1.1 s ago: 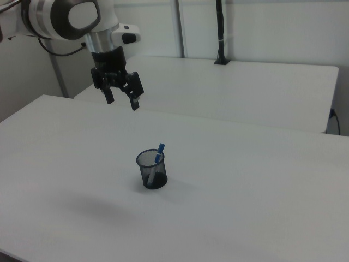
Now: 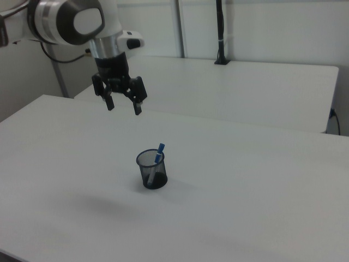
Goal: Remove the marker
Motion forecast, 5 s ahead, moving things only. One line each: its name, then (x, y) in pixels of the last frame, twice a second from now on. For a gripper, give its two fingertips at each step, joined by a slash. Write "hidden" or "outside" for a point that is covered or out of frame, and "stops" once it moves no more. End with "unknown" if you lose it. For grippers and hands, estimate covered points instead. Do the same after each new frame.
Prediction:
blue and white marker: (156, 164) (156, 164) (156, 164) (156, 164) (156, 164) (158, 162) (142, 151) (121, 137) (112, 165) (109, 172) (109, 172)
gripper: (139, 113)/(113, 109) (144, 123)/(119, 122) (151, 132)/(129, 129) (165, 148)/(148, 144) (170, 149)/(156, 145) (167, 148)/(163, 147) (159, 119)/(155, 118) (131, 120)/(127, 119) (121, 152)/(117, 151) (124, 156)/(116, 154) (128, 142)/(110, 136)

